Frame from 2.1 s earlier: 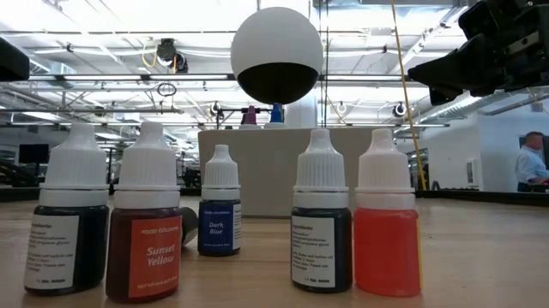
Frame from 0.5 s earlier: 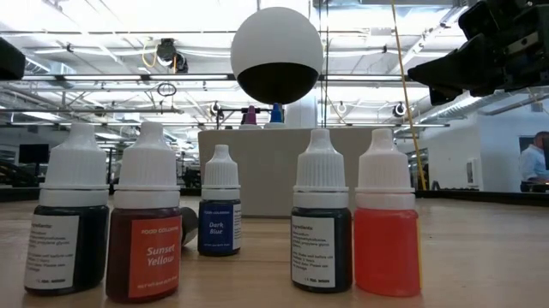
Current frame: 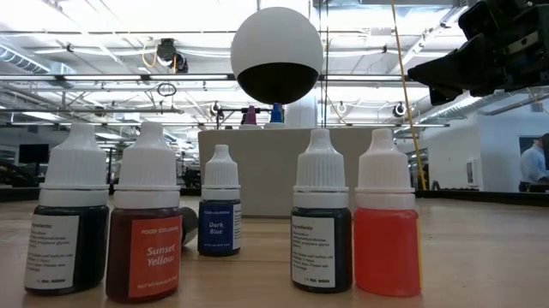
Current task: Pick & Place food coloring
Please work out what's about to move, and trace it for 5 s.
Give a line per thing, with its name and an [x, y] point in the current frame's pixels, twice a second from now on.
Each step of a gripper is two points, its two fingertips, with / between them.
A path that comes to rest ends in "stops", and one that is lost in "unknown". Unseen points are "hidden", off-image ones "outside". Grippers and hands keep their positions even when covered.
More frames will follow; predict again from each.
robot's left gripper: outside outside [332, 53]/[332, 49] [345, 148]/[346, 148] [345, 178]/[346, 179] [346, 181]/[346, 182] [351, 135]/[352, 134] outside outside [126, 41]/[126, 41] [105, 47]/[104, 47]

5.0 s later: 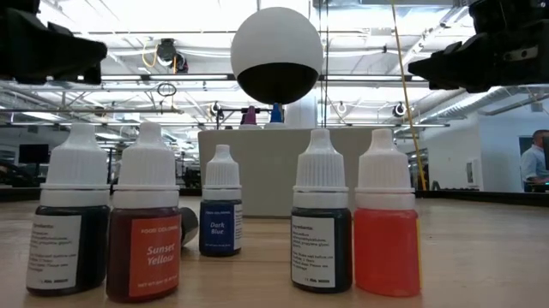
robot's left gripper: [105, 47]/[104, 47] [120, 40]/[119, 40] [120, 72]/[120, 72] [133, 86]/[132, 85] [137, 77]/[133, 75] [137, 77]/[133, 76] [137, 77]/[133, 76] [137, 79]/[133, 77] [137, 79]/[133, 77] [137, 79]/[133, 78] [136, 85]/[132, 84]
robot's right gripper: [410, 67]/[410, 67] [409, 63]/[409, 63] [409, 63]/[409, 63] [382, 25]/[382, 25] outside [273, 87]/[256, 97] [318, 168]/[282, 168] [322, 219]/[286, 211] [312, 216]/[297, 213] [319, 68]/[311, 69] [327, 119]/[323, 119]

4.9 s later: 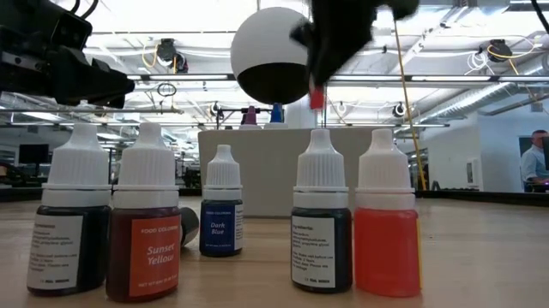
light gray box: [297, 173] [297, 173] [297, 173] [299, 173] [303, 173] [308, 173] stops
robot's left gripper: [136, 84]/[132, 83] [135, 90]/[131, 89] [135, 89]/[131, 88] [135, 89]/[131, 88] [135, 89]/[131, 88] [136, 88]/[131, 87] [136, 88]/[131, 86] [143, 94]/[139, 93] [149, 99]/[147, 98] [133, 36]/[133, 35] outside
robot's right gripper: [315, 93]/[311, 93] [330, 144]/[326, 144] [341, 163]/[338, 162] [335, 178]/[332, 177] [341, 186]/[336, 184] [344, 116]/[337, 117] [417, 23]/[416, 24] [453, 43]/[453, 43] [440, 54]/[440, 54] stops

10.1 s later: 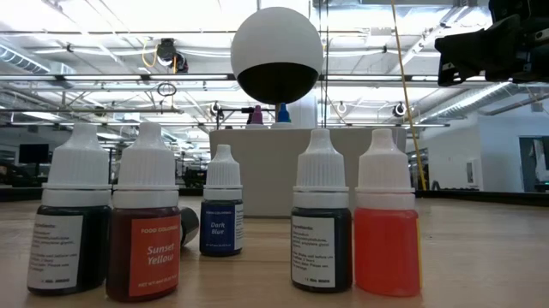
pinkish-red food coloring bottle: hidden [171, 20] [246, 52] [325, 79] [349, 116] hidden hidden hidden hidden hidden hidden
robot's left gripper: outside [174, 21]/[169, 15] [243, 53]/[239, 49] [334, 85]/[332, 84] [354, 114]/[353, 115] [364, 136]/[363, 137] [369, 167]/[368, 169] [370, 174]/[370, 177] [380, 139]/[380, 142] outside outside
robot's right gripper: [441, 52]/[441, 52] [440, 51]/[440, 51] [422, 72]/[422, 72] [416, 66]/[416, 66] [416, 67]/[416, 67] [416, 66]/[416, 66] [416, 65]/[416, 65] [416, 65]/[416, 65] [416, 65]/[416, 65] [416, 63]/[416, 63] [416, 60]/[416, 60]

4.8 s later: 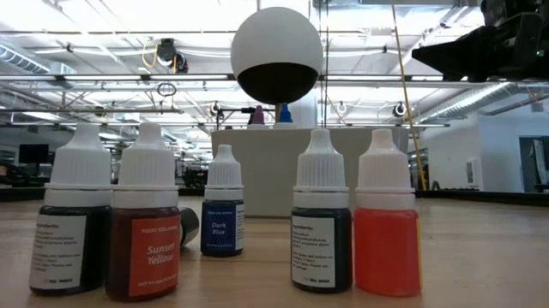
red food coloring bottle: [386, 217] [386, 217] [386, 217] [386, 217] [386, 217] [386, 217] [386, 217] [386, 217] [386, 217] [386, 217] [398, 221]
dark green food coloring bottle: [321, 216] [321, 216] [321, 216] [321, 216] [321, 216] [321, 216] [321, 216] [321, 216] [321, 216] [321, 216] [261, 245]
robot's left gripper: outside outside [128, 34]/[128, 34] [142, 74]/[141, 73] [150, 79]/[149, 78] [150, 82]/[148, 80] [151, 75]/[149, 73] stops
robot's right gripper: [416, 61]/[416, 61] [416, 56]/[416, 56] [417, 50]/[417, 50] [409, 55]/[409, 55] [372, 13]/[372, 13] [332, 0]/[332, 0] [387, 0]/[357, 44] [385, 106]/[347, 143] [405, 168]/[356, 190] [381, 166]/[336, 191] [347, 163]/[322, 182]

